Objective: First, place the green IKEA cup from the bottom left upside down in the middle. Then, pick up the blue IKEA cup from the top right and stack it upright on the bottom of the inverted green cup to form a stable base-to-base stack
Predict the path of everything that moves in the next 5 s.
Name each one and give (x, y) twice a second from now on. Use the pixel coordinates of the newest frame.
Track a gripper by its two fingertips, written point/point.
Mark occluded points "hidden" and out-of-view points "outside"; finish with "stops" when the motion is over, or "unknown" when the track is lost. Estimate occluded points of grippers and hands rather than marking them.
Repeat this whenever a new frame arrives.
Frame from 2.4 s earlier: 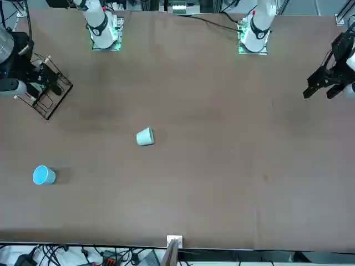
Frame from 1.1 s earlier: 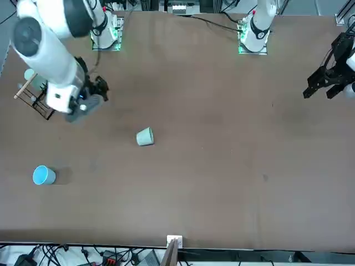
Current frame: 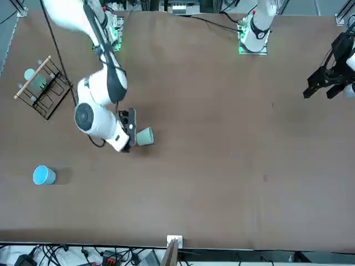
green cup: (145, 137) (145, 137) (145, 137) (145, 137) (145, 137) (145, 137) (145, 137) (145, 137) (138, 139) (114, 138) (85, 133)
left gripper: (135, 127)/(134, 145) (139, 127)/(139, 147) (141, 127)/(143, 147) (142, 127)/(145, 146) (143, 127)/(146, 146) (144, 128)/(148, 145) (144, 129)/(148, 145) (144, 129)/(148, 144) (136, 131)/(139, 147) (113, 130)/(115, 146) (85, 125)/(86, 141)

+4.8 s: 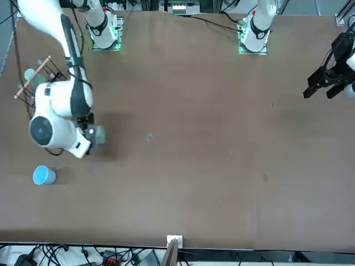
green cup: (98, 135) (72, 131) hidden hidden (92, 115) (93, 118) (95, 120) (95, 120) hidden (95, 120) (95, 120)
left gripper: (97, 127)/(98, 143) (73, 124)/(74, 139) (92, 116)/(78, 124) (95, 113)/(81, 123) (98, 111)/(85, 121) (100, 113)/(87, 124) (102, 114)/(88, 126) (102, 113)/(85, 126) (94, 117)/(75, 125) (69, 130)/(54, 147) (57, 145)/(44, 163)

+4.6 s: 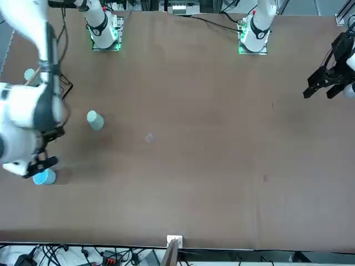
blue cup: (44, 175) (44, 175) (44, 175) (44, 175) (44, 175) (42, 176) (37, 172) (42, 158) (56, 139) (62, 130) (70, 123)
left gripper: (63, 132)/(49, 151) (54, 149)/(42, 167) (50, 164)/(39, 180) (55, 168)/(44, 181) (55, 170)/(46, 179) (51, 172)/(46, 177) (45, 165)/(40, 170) (50, 150)/(45, 154) (64, 132)/(59, 136) (70, 124)/(65, 128) (79, 117)/(74, 120)

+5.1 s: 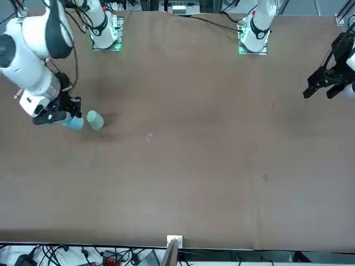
blue cup: (73, 121) (80, 117) (83, 115) (85, 114) stops
left gripper: (81, 116)/(76, 119) (89, 113)/(84, 116) (91, 112)/(86, 115) (94, 110)/(89, 113) (94, 110)/(89, 113) (95, 111)/(90, 114) (95, 111)/(90, 114) (95, 111)/(90, 114) (98, 110)/(85, 116) (92, 109)/(77, 114) (86, 107)/(68, 112)

